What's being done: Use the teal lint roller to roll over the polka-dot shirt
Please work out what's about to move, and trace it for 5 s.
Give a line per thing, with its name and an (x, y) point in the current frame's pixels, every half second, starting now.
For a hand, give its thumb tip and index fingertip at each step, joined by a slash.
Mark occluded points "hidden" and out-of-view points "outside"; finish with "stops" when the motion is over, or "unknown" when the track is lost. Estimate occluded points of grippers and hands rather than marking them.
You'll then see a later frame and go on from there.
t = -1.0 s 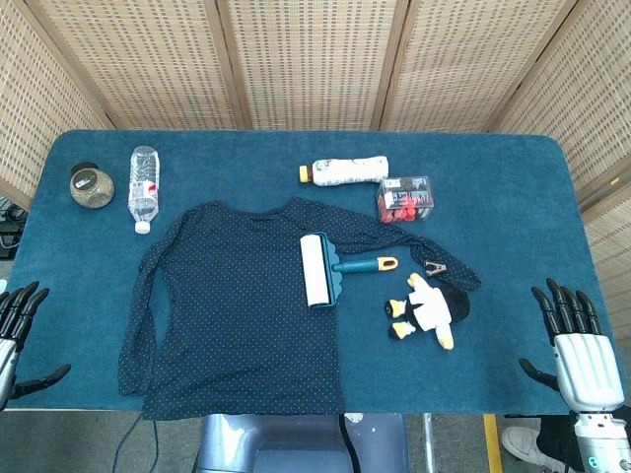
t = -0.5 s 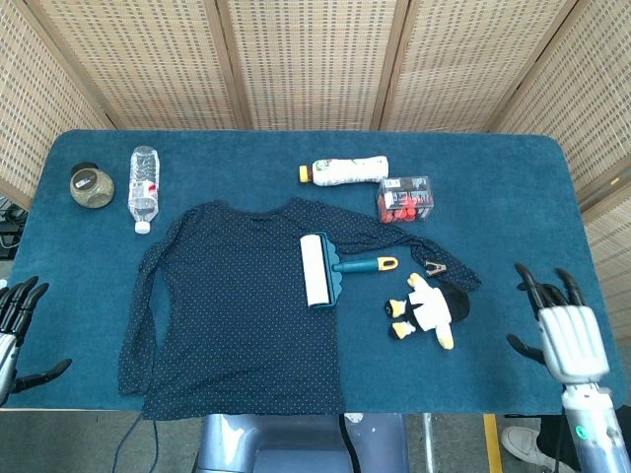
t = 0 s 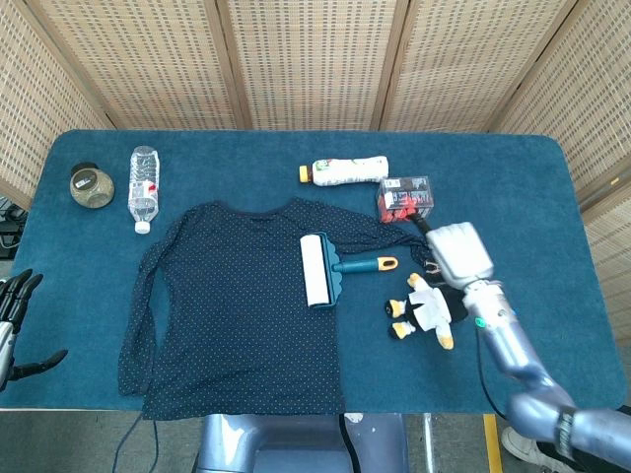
teal lint roller: (334, 268) (334, 268) (334, 268) (334, 268) (337, 267) (326, 274) (286, 276) (256, 299) (289, 284) (311, 269) (287, 283)
left robot hand: (67, 351)/(42, 275) (64, 346)/(38, 271) (65, 342)/(39, 268) stops
right robot hand: (424, 272)/(408, 213) (371, 279)/(359, 236) (357, 270)/(355, 256) (358, 269)/(356, 258) (361, 268)/(359, 258) (352, 266)/(349, 256) (308, 268)/(304, 258) (272, 290)/(268, 281) (302, 278)/(299, 268) (323, 265)/(320, 256) (298, 277)/(295, 270)

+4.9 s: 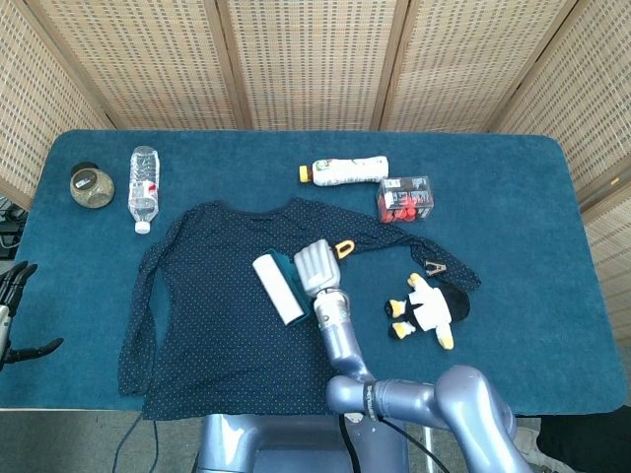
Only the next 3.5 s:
teal lint roller: (295, 278) (256, 302) (301, 273) (330, 259) (284, 288) (265, 305) (271, 302) (274, 301)
right robot hand: (306, 273)/(303, 265) (268, 296)/(263, 289) (310, 270)/(307, 261) (336, 258)/(333, 249) (291, 284)/(287, 276) (273, 301)/(268, 294) (308, 288)/(300, 255) (329, 280)/(319, 233)

